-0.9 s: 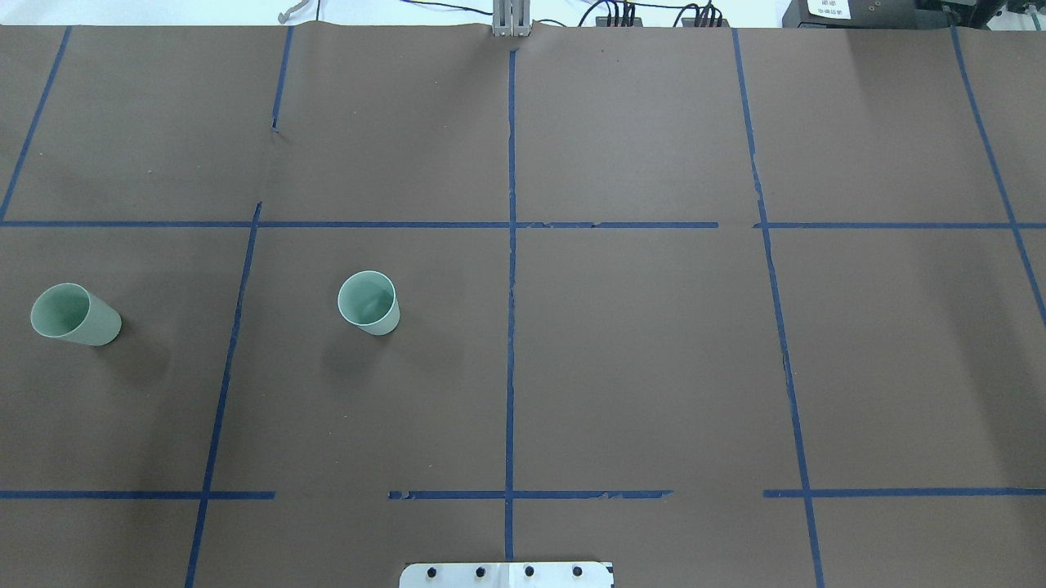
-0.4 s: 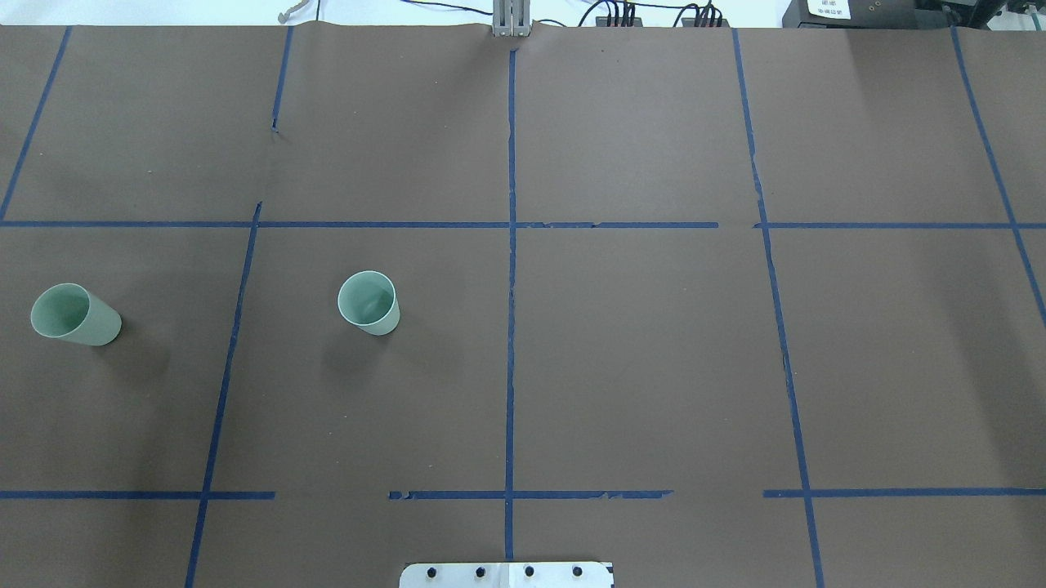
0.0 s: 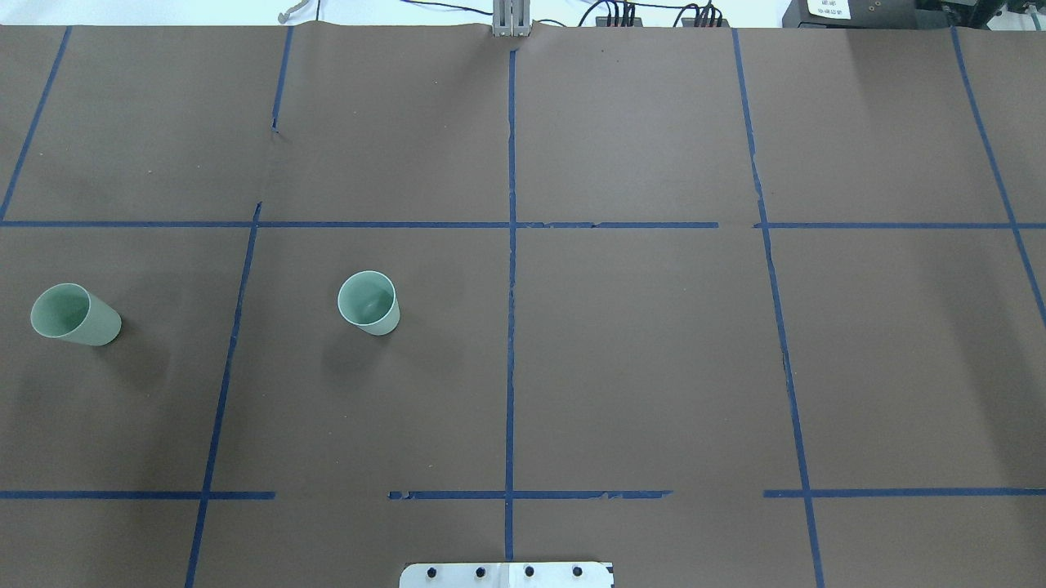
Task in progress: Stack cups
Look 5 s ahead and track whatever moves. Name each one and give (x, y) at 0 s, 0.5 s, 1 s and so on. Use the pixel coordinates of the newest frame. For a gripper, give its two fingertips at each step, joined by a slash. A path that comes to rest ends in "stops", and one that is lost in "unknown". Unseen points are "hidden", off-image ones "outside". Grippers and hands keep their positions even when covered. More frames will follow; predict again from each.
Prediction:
pale green cup: (75, 315) (75, 315) (75, 315) (76, 314) (81, 305) (100, 273) (227, 245) (332, 261) (352, 272) (361, 285) (364, 299)
robot's left gripper: outside outside outside/(37, 291) (4, 309)/(52, 309) (33, 309)/(35, 309) (50, 275)/(52, 275) (185, 236)/(187, 235) (297, 267)/(299, 266) (319, 277)/(321, 276) (315, 282)/(328, 277) (279, 280)/(341, 260)

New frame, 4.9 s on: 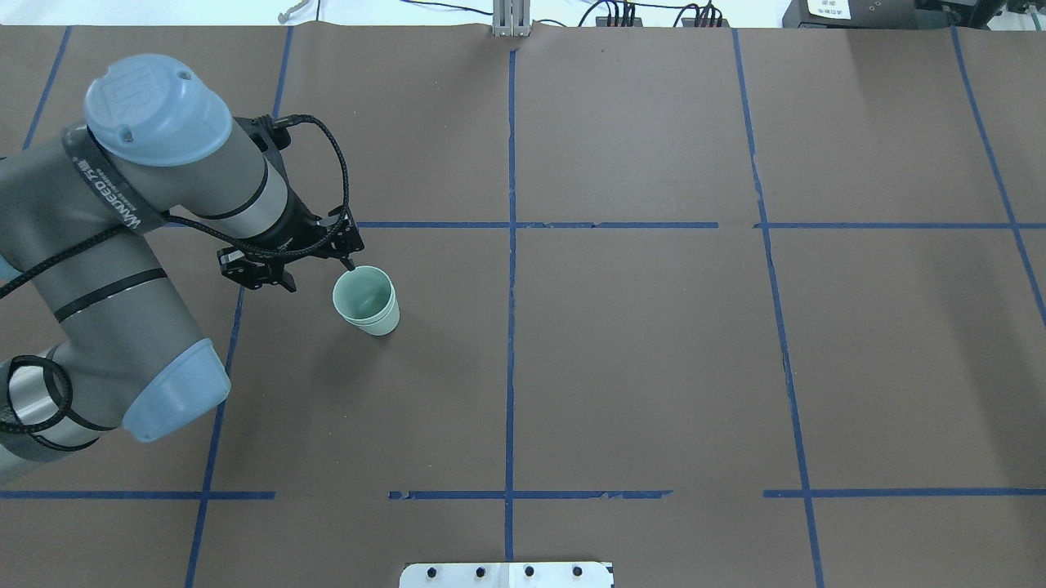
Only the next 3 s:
robot's left gripper: (294, 282)/(342, 266) (158, 242)/(233, 239) outside outside outside stops

